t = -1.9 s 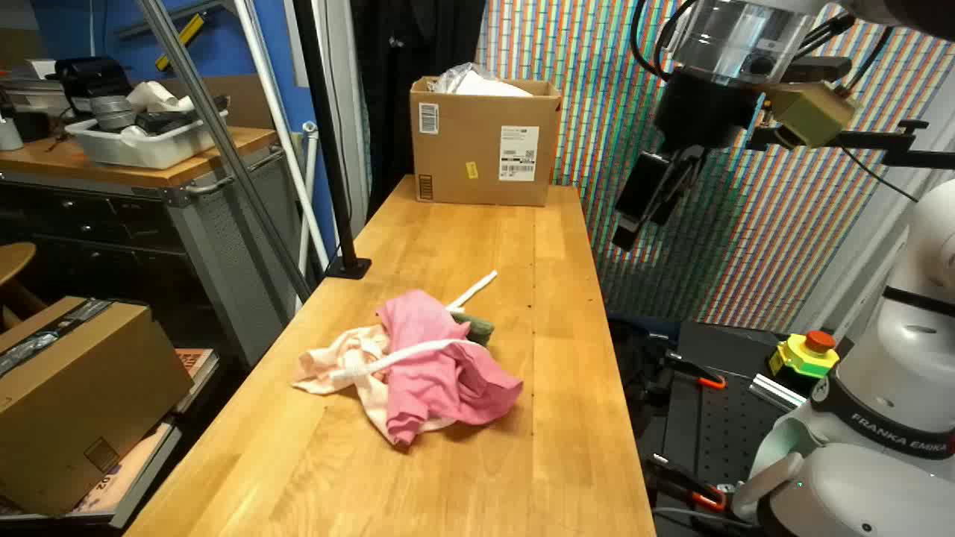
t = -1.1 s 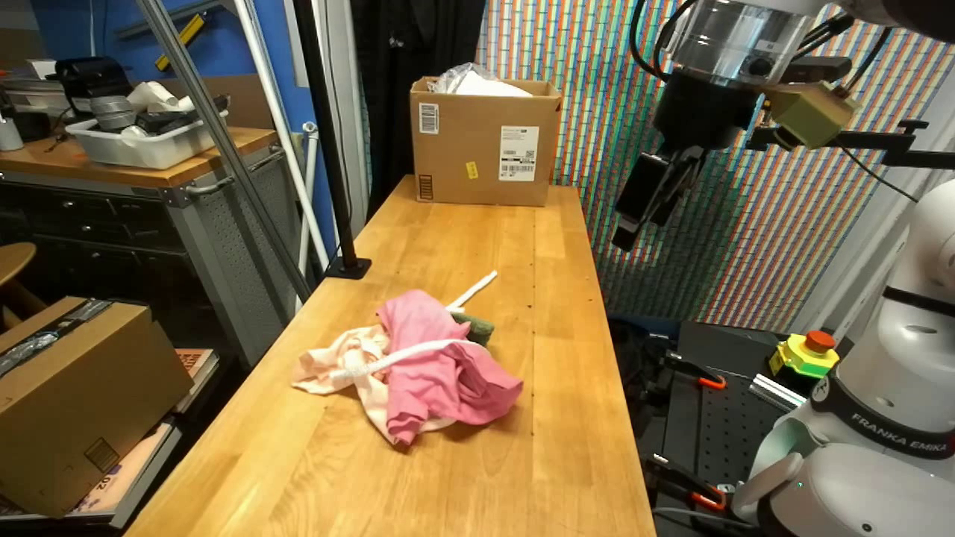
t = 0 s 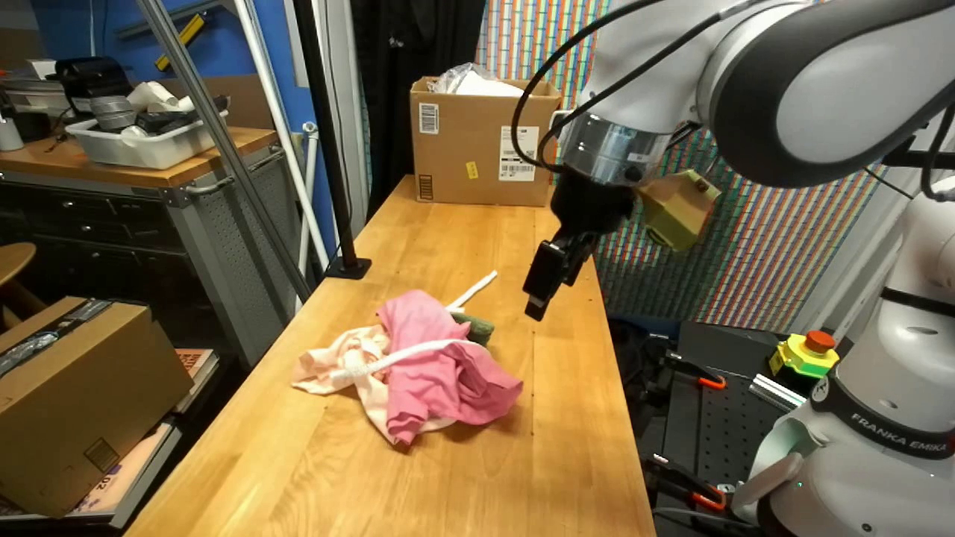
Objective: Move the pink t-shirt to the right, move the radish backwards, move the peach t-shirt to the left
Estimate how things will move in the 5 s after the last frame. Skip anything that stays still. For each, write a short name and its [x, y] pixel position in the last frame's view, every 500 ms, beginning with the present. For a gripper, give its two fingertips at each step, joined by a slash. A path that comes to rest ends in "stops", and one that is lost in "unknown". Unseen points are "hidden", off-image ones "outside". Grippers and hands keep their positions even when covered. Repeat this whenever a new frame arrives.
pink t-shirt: [443, 367] [443, 367] [443, 367] [443, 367] [443, 367] [443, 366] [444, 365] [444, 364] [442, 357] [448, 332] [458, 297]
peach t-shirt: [379, 376] [379, 376] [379, 376] [379, 376] [379, 376] [379, 376] [379, 376] [381, 375] [382, 373] [395, 367] [417, 361]
white rope: [433, 337] [433, 337] [433, 337] [433, 337] [433, 337] [433, 337] [433, 337] [433, 336] [435, 333] [455, 334] [487, 337]
gripper: [563, 281]/[534, 313] [520, 331]/[489, 369] [485, 349]/[448, 386] [479, 369]/[439, 405] [477, 374]/[430, 404] [482, 363]/[434, 389] [486, 370]/[437, 395] [475, 376]/[444, 392] [460, 377]/[456, 378] [456, 365]/[452, 367] [450, 324]/[446, 326]

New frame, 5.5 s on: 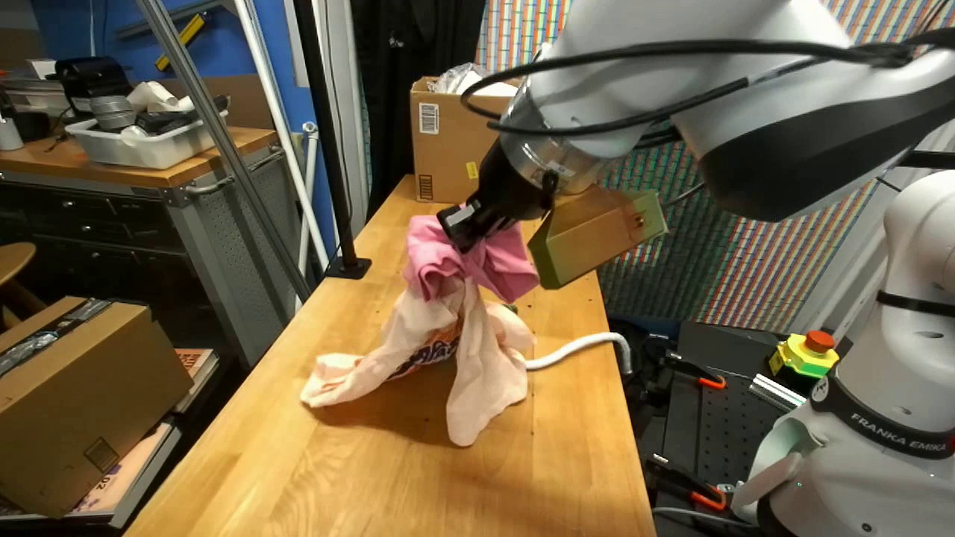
pink t-shirt: [469, 260] [480, 219] [480, 198] [453, 246] [449, 304] [440, 341] [430, 392] [424, 412] stops
peach t-shirt: [440, 354] [442, 329] [442, 318] [443, 345] [440, 374] [440, 387] [440, 413] [438, 421] stops
gripper: [464, 242]/[460, 244] [482, 192]/[477, 194] [474, 182]/[470, 183] [445, 226]/[441, 228] [435, 288]/[431, 290] [427, 335]/[424, 337] [434, 348]/[422, 353] [455, 334]/[419, 351] [466, 334]/[432, 367] [462, 358]/[429, 398] [461, 383]/[431, 434]

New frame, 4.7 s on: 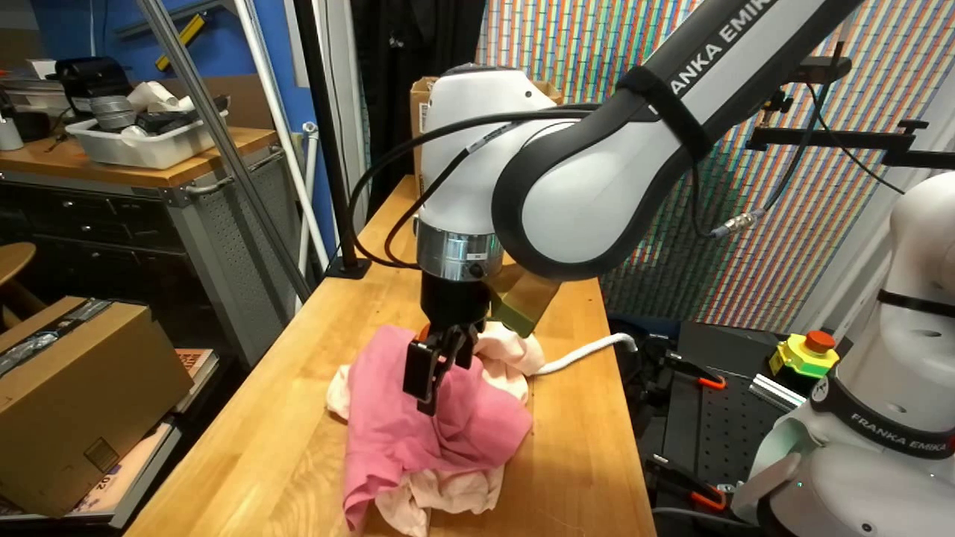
pink t-shirt: [422, 419] [422, 419] [423, 417] [424, 411] [426, 406] [424, 394] [412, 335] [431, 267] [475, 219] [502, 165] [503, 146]
gripper: [461, 366]/[428, 409] [457, 376]/[430, 430] [443, 353]/[419, 405] [430, 358]/[411, 396] [419, 375]/[414, 383] [414, 365]/[413, 367] [416, 277]/[414, 279] [442, 201]/[441, 203] [483, 151]/[482, 152] [508, 104]/[507, 105] [512, 80]/[511, 81]

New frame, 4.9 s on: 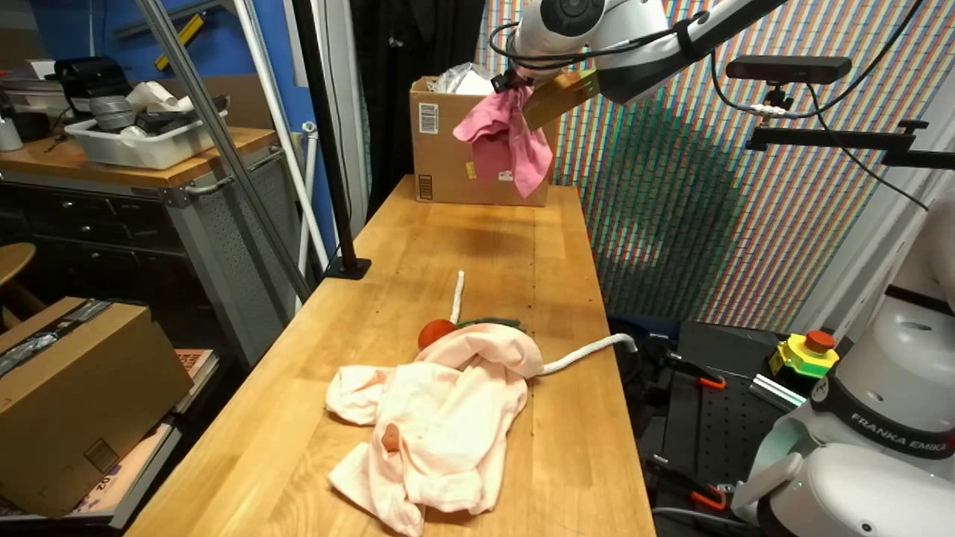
pink t-shirt: [504, 137] [493, 199] [490, 226] stops
gripper: [514, 81]/[512, 81] [505, 89]/[501, 91] [518, 98]/[495, 112] [507, 148]/[477, 169] [491, 203]/[463, 227] [476, 235]/[456, 264] [453, 261]/[434, 289] [440, 287]/[414, 314] [439, 307]/[406, 333] [443, 310]/[406, 335] [450, 312]/[412, 336]

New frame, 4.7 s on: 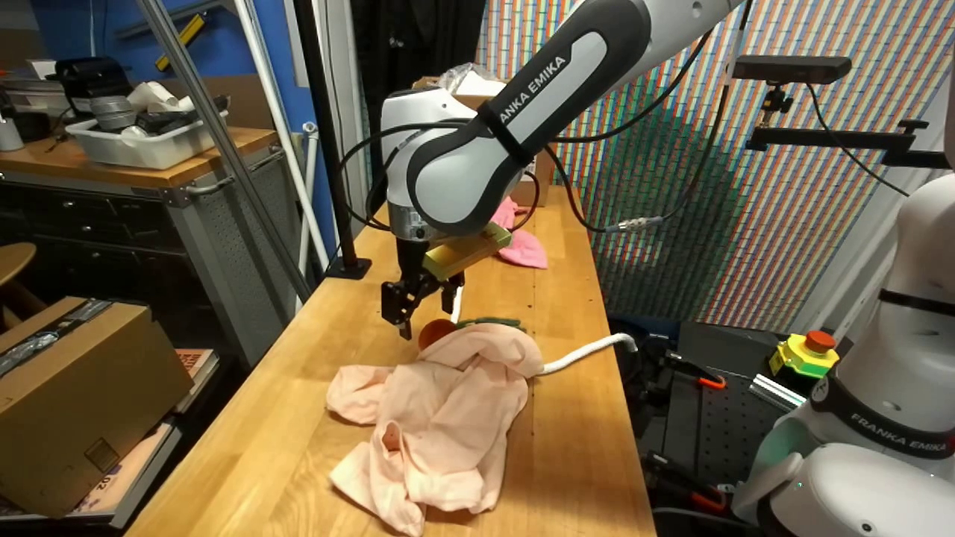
red plush radish with green leaves: [464, 334] [466, 335] [469, 335] [470, 336] [470, 336] [470, 336] [470, 336] [470, 334] [471, 330] [468, 322] [455, 294]
gripper: [446, 310]/[408, 335] [454, 315]/[417, 340] [463, 325]/[426, 351] [465, 328]/[428, 355] [457, 321]/[420, 345] [461, 313]/[424, 336] [462, 315]/[424, 338] [460, 322]/[424, 345] [447, 328]/[432, 338] [440, 323]/[436, 326] [429, 281]/[425, 283]

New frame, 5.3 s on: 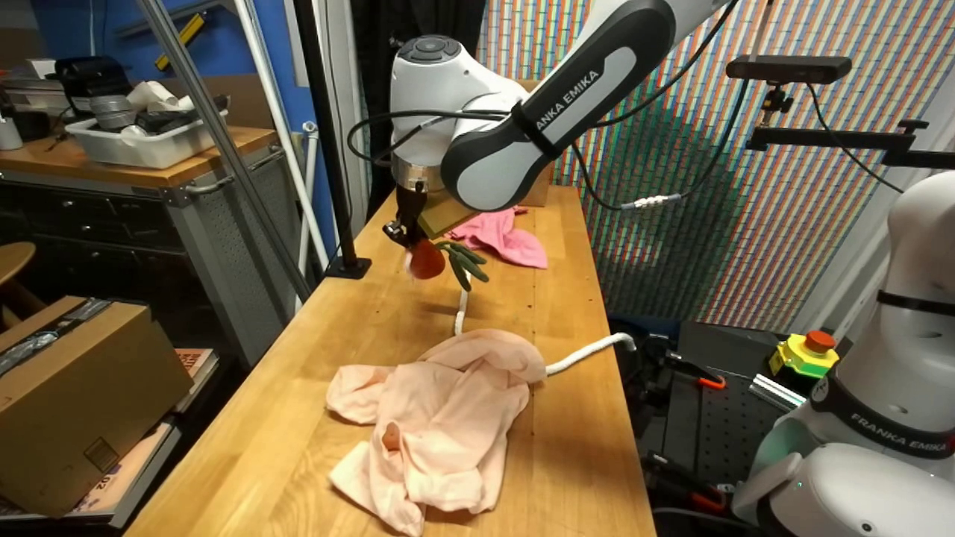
red plush radish with green leaves: [443, 261] [429, 260] [416, 259] [403, 259] [407, 275] [410, 289] stops
gripper: [419, 249]/[415, 251] [402, 226]/[398, 227] [387, 225]/[382, 226] [386, 234]/[374, 237] [398, 231]/[363, 240] [413, 237]/[371, 253] [446, 265]/[406, 289] [484, 291]/[449, 317] [502, 309]/[476, 336] [521, 325]/[503, 355] [519, 339]/[505, 373]

